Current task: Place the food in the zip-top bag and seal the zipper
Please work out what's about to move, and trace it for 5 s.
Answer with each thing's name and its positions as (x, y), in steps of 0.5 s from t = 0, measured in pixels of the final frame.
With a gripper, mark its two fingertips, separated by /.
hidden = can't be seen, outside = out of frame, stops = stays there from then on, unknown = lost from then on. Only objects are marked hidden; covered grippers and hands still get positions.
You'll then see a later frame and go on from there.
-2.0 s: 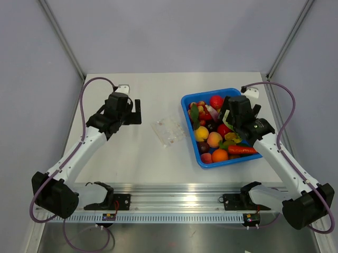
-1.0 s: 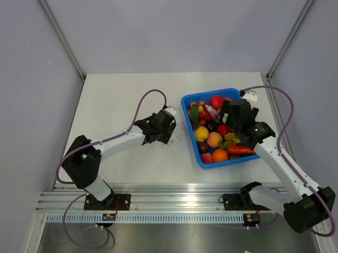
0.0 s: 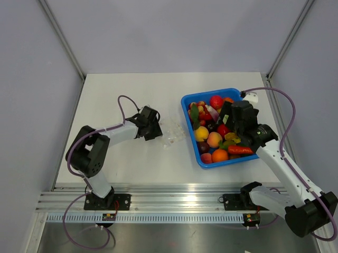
robot's left gripper: (155, 137)/(161, 135) (158, 136)/(161, 134) (159, 136)/(159, 136) (159, 127)/(159, 127) (162, 128)/(162, 128) (162, 128)/(162, 128) (162, 127)/(162, 127) (158, 128)/(165, 125) (156, 126)/(161, 123) (161, 128)/(163, 126) (163, 129)/(163, 129)
robot's right gripper: (220, 117)/(239, 122) (219, 117)/(238, 122) (210, 121)/(228, 123) (170, 134)/(184, 130) (162, 134)/(173, 132) (163, 135)/(171, 134) (163, 132)/(167, 131) (166, 130)/(166, 130) stops

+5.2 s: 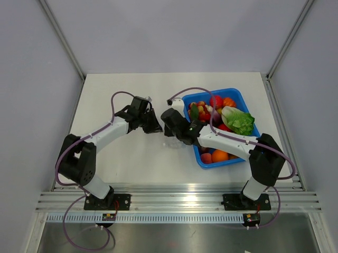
clear zip-top bag: (173, 134) (167, 138) (165, 139) (166, 139) (166, 139) (167, 135) (164, 119) (170, 129) (172, 134) (168, 132) (166, 133)
robot's left gripper: (162, 130)/(162, 130) (161, 131)/(161, 131) (161, 133)/(161, 133) (160, 132)/(161, 132) (160, 132)/(161, 132) (159, 129)/(159, 129) (159, 112)/(159, 112) (164, 129)/(165, 129) (165, 131)/(168, 131) (164, 130)/(164, 130) (167, 125)/(167, 125)
robot's right gripper: (166, 128)/(167, 128) (161, 127)/(166, 126) (161, 132)/(165, 132) (159, 134)/(163, 134) (160, 136)/(164, 135) (159, 131)/(162, 130) (166, 111)/(166, 111) (174, 123)/(174, 123) (173, 125)/(173, 125) stops

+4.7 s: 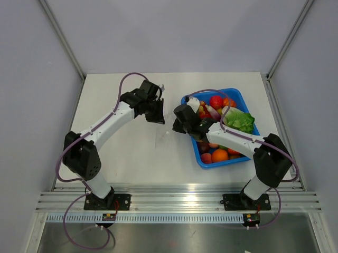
robot's left gripper: (164, 122)/(164, 122) (167, 131)/(167, 131) (168, 132)/(168, 132) (168, 133)/(168, 133) (168, 132)/(168, 132) (167, 131)/(167, 131) (165, 131)/(165, 131) (168, 129)/(168, 129) stops
robot's right gripper: (175, 125)/(175, 125) (178, 131)/(178, 131) (176, 127)/(180, 128) (173, 127)/(174, 127) (170, 130)/(170, 130) (168, 125)/(168, 125) (166, 131)/(168, 131) (171, 130)/(175, 131) (171, 126)/(176, 127) (173, 126)/(178, 128) (194, 118)/(202, 120)

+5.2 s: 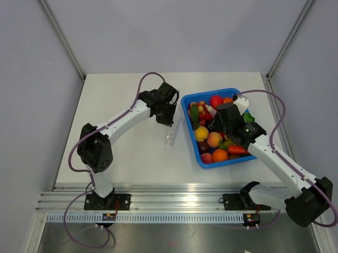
clear zip-top bag: (172, 130) (172, 129) (171, 130) (171, 130) (172, 131) (171, 131) (169, 129) (168, 126) (168, 124) (164, 128) (159, 133)
robot's left gripper: (171, 126)/(171, 126) (171, 125)/(171, 125) (170, 125)/(170, 125) (169, 116)/(169, 116) (176, 127)/(176, 127) (175, 126)/(175, 126) (169, 122)/(169, 122) (162, 121)/(162, 121) (158, 122)/(158, 122) (162, 125)/(162, 125) (162, 125)/(162, 125)
robot's right gripper: (214, 121)/(224, 125) (209, 133)/(221, 135) (205, 133)/(218, 135) (203, 132)/(217, 134) (184, 128)/(189, 129) (176, 128)/(182, 129) (168, 123)/(176, 125) (169, 122)/(169, 122) (172, 121)/(172, 121) (162, 123)/(167, 124) (158, 130)/(164, 132)

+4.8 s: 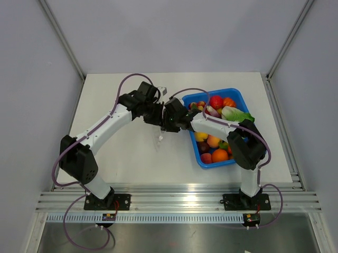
robot's right gripper: (161, 129)/(166, 130) (154, 132)/(159, 134) (152, 139)/(158, 140) (152, 134)/(158, 136) (153, 133)/(159, 135) (163, 133)/(163, 133) (165, 131)/(171, 132) (164, 130)/(174, 132) (166, 129)/(173, 130) (162, 125)/(176, 127) (167, 125)/(168, 125)

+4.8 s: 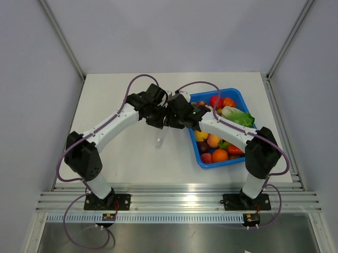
clear zip-top bag: (162, 132) (162, 128) (163, 126) (167, 127) (168, 128) (169, 127) (171, 127) stops
orange-pink peach: (214, 140) (214, 140) (214, 140) (215, 139) (216, 138) (216, 138) (216, 138) (216, 139) (216, 139) (214, 138) (201, 125)
robot's left gripper: (162, 128)/(162, 128) (159, 125)/(159, 125) (164, 123)/(164, 123) (167, 125)/(167, 125) (167, 126)/(167, 126) (168, 124)/(168, 124) (167, 125)/(167, 125) (168, 125)/(168, 125) stops
robot's right gripper: (165, 123)/(171, 125) (174, 132)/(174, 132) (174, 125)/(174, 125) (176, 123)/(178, 123) (175, 119)/(182, 120) (185, 118)/(193, 119) (207, 127)/(222, 130) (208, 130)/(223, 134) (210, 135)/(225, 139) (217, 134)/(228, 138) (213, 121)/(224, 124)

